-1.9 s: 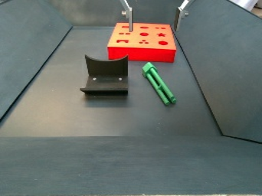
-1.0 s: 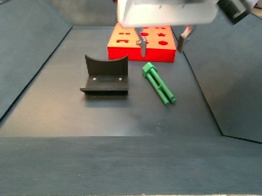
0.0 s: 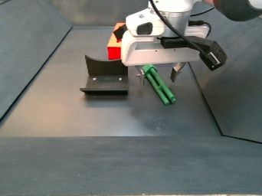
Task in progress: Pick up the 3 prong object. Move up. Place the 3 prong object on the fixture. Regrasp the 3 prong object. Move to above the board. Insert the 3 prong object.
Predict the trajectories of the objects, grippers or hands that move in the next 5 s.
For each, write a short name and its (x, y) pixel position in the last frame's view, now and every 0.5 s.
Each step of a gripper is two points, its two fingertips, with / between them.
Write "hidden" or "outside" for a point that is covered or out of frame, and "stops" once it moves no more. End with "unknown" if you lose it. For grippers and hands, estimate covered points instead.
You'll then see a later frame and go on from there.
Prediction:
green three-prong object: (158, 83) (159, 83) (159, 83) (160, 82) (159, 79) (163, 60) (166, 40) (169, 22) (159, 10) (144, 6) (131, 4)
gripper: (143, 83)/(170, 81) (150, 87)/(167, 85) (153, 86)/(165, 85) (154, 86)/(165, 84) (153, 83)/(165, 81) (155, 69)/(168, 68) (157, 52)/(170, 51) (161, 28)/(176, 28) (150, 18)/(165, 18) (134, 14)/(149, 15) (122, 13)/(137, 13)

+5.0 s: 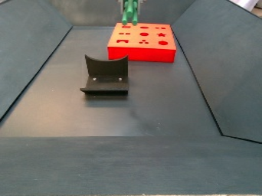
green three-prong object: (131, 4) (116, 15) (106, 17) (106, 19) (108, 44) (107, 58) (106, 62) stops
gripper: (122, 13)/(137, 13) (108, 19)/(124, 21) (97, 18)/(113, 19) (97, 18)/(113, 18) (99, 42)/(114, 41) (99, 64)/(112, 64) (94, 65)/(117, 65) (87, 51)/(118, 52) (83, 29)/(117, 29) outside outside

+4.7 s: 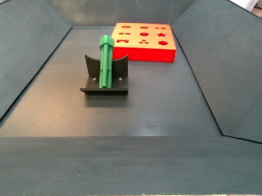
green three-prong object: (106, 61) (106, 61) (106, 61) (106, 61) (106, 61) (106, 61) (106, 61) (106, 61) (106, 61) (104, 59) (98, 37)
gripper: outside outside outside outside outside outside (86, 3)/outside (89, 29)/(121, 27) (92, 50)/(121, 49) (100, 54)/(113, 53) (94, 29)/(108, 30)

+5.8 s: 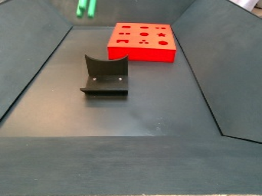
green three-prong object: (87, 1) hidden hidden hidden hidden hidden hidden hidden (136, 5) (139, 11) (138, 12)
gripper: outside outside outside outside outside outside outside outside outside outside/(145, 2) (138, 0)/(144, 3)

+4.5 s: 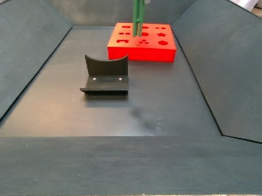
green three-prong object: (139, 11) (138, 12) (140, 15) (143, 17) (145, 18) (146, 18) (144, 17) stops
gripper: outside/(145, 2) (138, 0)/(144, 3) (142, 2)/(148, 4) (143, 6)/(149, 9) (147, 7)/(153, 9) (147, 6)/(152, 9) (144, 6)/(150, 9) (144, 7)/(149, 9) (144, 7)/(150, 10) (145, 8)/(150, 10) (142, 8)/(147, 11)

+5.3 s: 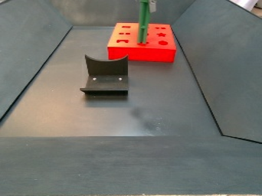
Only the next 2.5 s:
green three-prong object: (144, 19) (145, 19) (145, 19) (146, 20) (143, 26) (139, 34)
gripper: (145, 8)/(151, 11) (148, 8)/(153, 10) (146, 8)/(151, 11) (147, 8)/(152, 11) (144, 20)/(150, 24) (139, 26)/(143, 30)

